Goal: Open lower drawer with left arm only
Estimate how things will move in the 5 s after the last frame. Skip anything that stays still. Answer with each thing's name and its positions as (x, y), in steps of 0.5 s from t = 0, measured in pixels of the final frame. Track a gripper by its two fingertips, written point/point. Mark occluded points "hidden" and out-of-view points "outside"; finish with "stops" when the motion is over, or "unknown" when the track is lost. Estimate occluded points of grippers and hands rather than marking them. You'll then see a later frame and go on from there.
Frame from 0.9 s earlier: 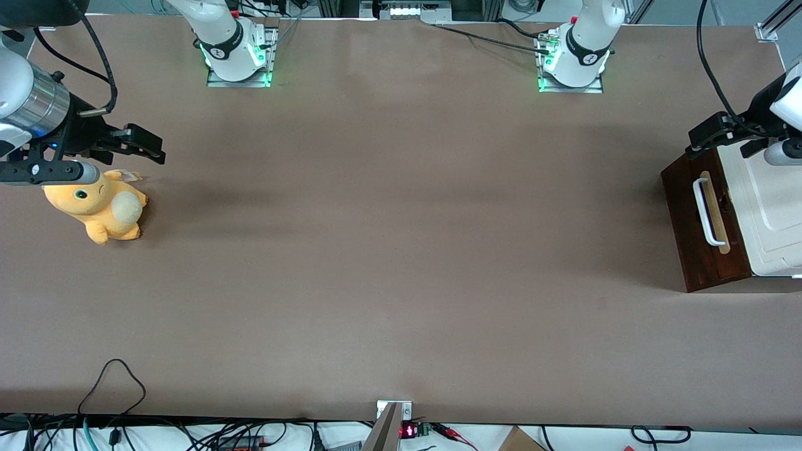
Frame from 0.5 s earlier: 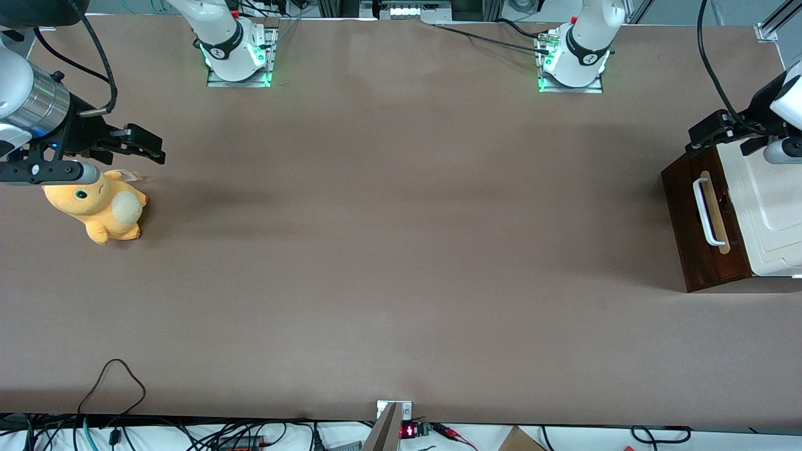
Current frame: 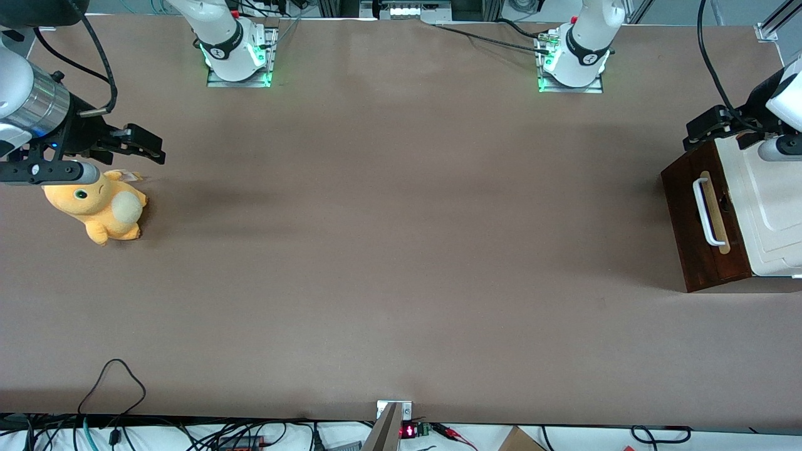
gripper: (687, 146)/(738, 145) (686, 143)/(737, 144) (693, 148)/(755, 143) (683, 162)/(738, 148) (677, 182)/(718, 170) (681, 197)/(715, 189) (682, 210)/(715, 203) (685, 209)/(714, 202) (697, 204)/(719, 199) (699, 204)/(718, 199) (704, 203)/(721, 199)

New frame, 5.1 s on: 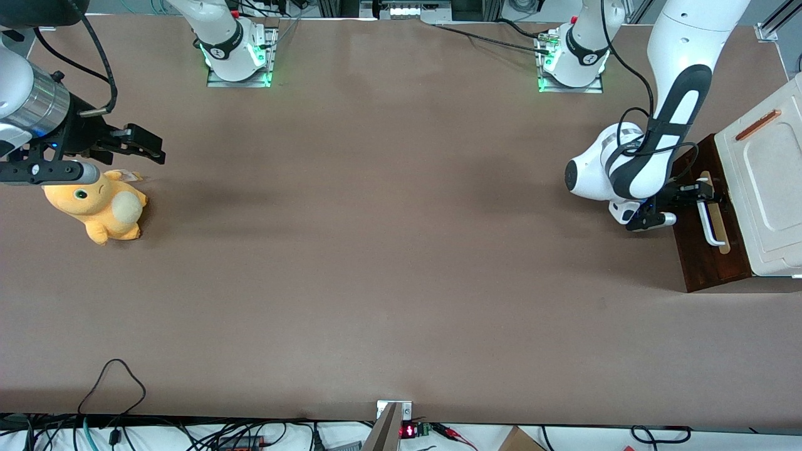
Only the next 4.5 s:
dark wooden drawer with white handle: (738, 213) (738, 213) (725, 213) (710, 214) (696, 214) stops
gripper: (704, 202)/(720, 198) (706, 202)/(713, 200) (698, 204)/(704, 202) (676, 206)/(682, 205) (659, 208)/(665, 207) (636, 216)/(657, 212) (608, 205)/(650, 198) (633, 169)/(685, 163) (641, 150)/(691, 147) (638, 148)/(688, 147)

